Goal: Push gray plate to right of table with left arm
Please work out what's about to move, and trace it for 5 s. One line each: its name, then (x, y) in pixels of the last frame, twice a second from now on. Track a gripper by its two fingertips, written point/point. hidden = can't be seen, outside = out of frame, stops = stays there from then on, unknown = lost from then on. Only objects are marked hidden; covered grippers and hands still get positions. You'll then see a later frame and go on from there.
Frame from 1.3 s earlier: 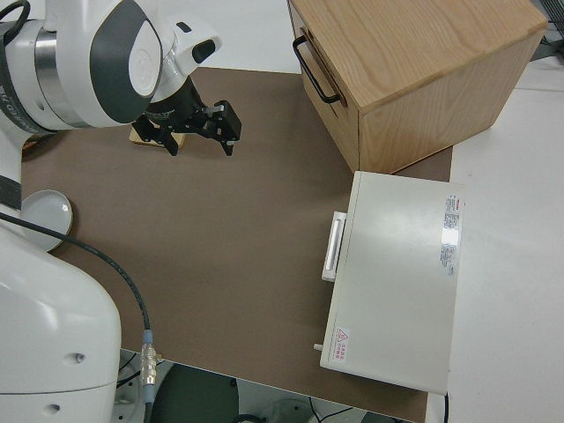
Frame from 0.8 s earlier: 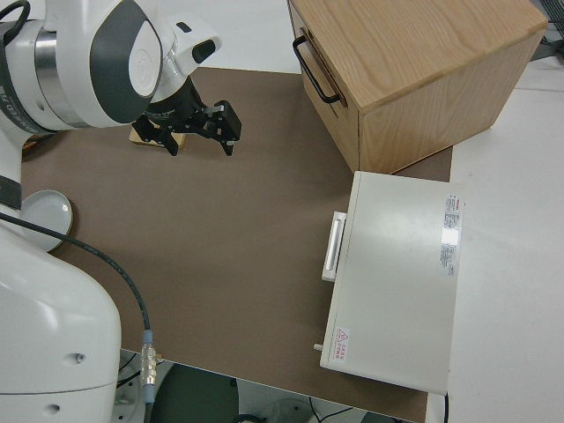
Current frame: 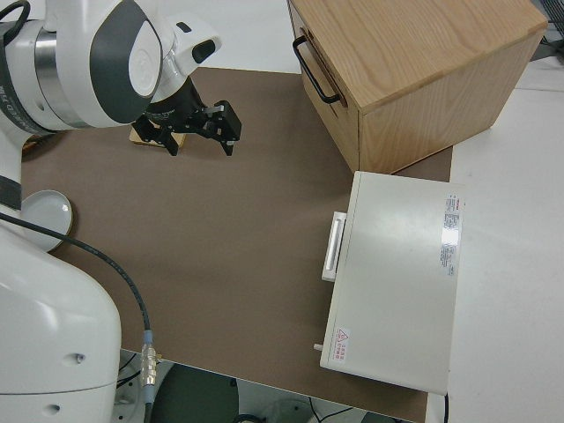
gray plate: (42, 222) (42, 222) (42, 222) (42, 222) (42, 222) (42, 222) (47, 223) (55, 225) (80, 227) (145, 234) (180, 239)
left gripper: outside outside (11, 209)/(15, 205) (17, 215)/(20, 212) (22, 222)/(26, 219) (23, 224)/(25, 221) (26, 225)/(29, 221) (32, 225)/(35, 221) (55, 228)/(58, 224) (118, 237)/(119, 233) (151, 244)/(153, 240)

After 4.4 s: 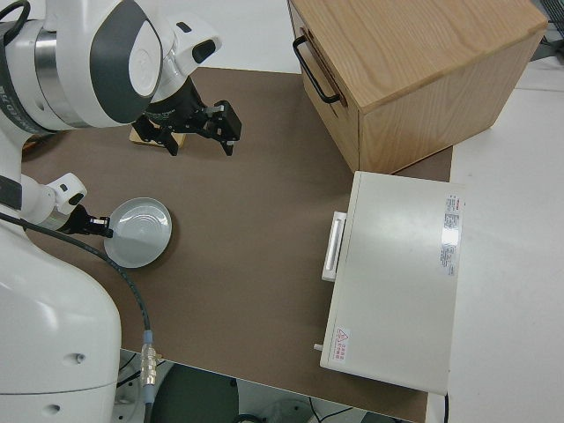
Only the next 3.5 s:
gray plate: (137, 233) (173, 238) (204, 243) (207, 244) stops
left gripper: (111, 236)/(113, 232) (145, 243)/(146, 238) (174, 249)/(176, 244) (180, 249)/(182, 244) (175, 240)/(178, 235) (129, 218)/(141, 213) (33, 187)/(67, 185) outside

